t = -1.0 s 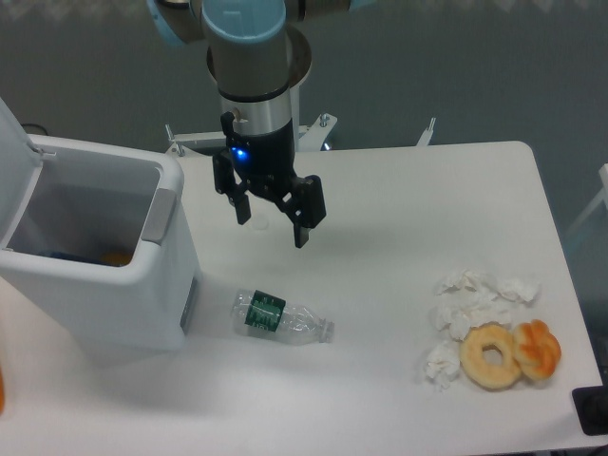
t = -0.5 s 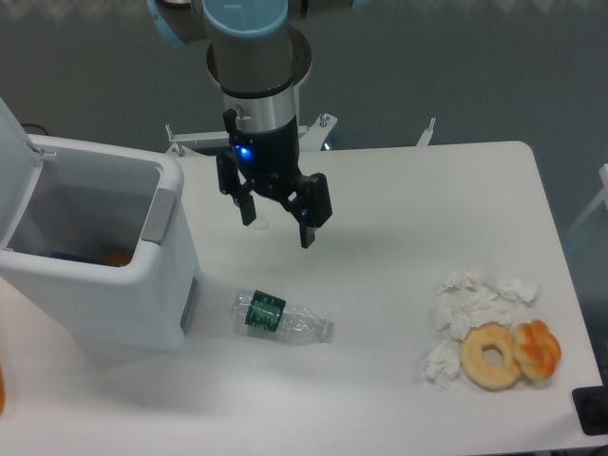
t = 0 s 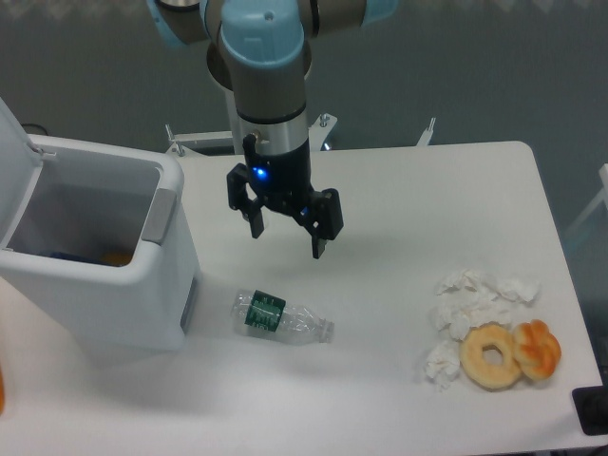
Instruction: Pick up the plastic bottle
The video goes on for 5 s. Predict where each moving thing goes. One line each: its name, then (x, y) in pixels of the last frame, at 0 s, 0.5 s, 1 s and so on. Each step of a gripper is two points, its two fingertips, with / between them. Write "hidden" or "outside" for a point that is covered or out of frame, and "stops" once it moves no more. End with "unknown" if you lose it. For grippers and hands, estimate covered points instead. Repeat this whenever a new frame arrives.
gripper: (316, 255)/(261, 235) (324, 269)/(269, 252) (324, 285)/(272, 266) (316, 296)/(272, 266) (311, 310)/(285, 267) (298, 325)/(290, 277) (262, 328)/(261, 280) (256, 323)/(260, 275) (248, 327)/(251, 279) (249, 330)/(250, 283) (250, 328)/(250, 288)

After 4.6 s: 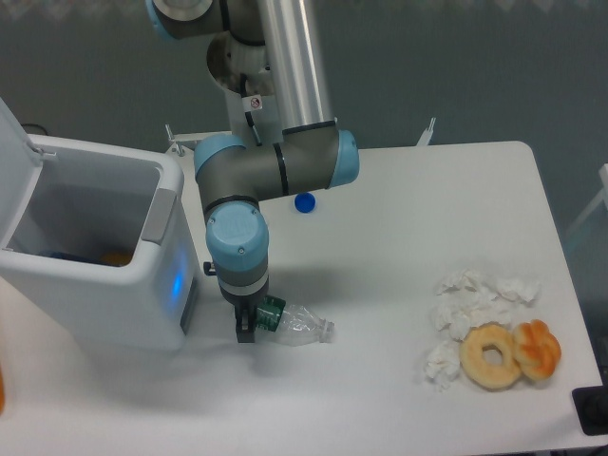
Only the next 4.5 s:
clear plastic bottle with green label: (281, 318) (281, 318) (281, 317) (280, 316) (282, 318) (284, 320) (293, 319) (303, 303) (307, 276) (312, 249)
gripper: (249, 330)/(250, 284) (250, 328)/(250, 288) (251, 328)/(249, 290) (252, 327)/(250, 292) (252, 326)/(251, 292) (257, 332)/(254, 298) (267, 331)/(264, 300) (279, 321)/(274, 290) (303, 281)/(289, 252) (299, 264)/(278, 237)

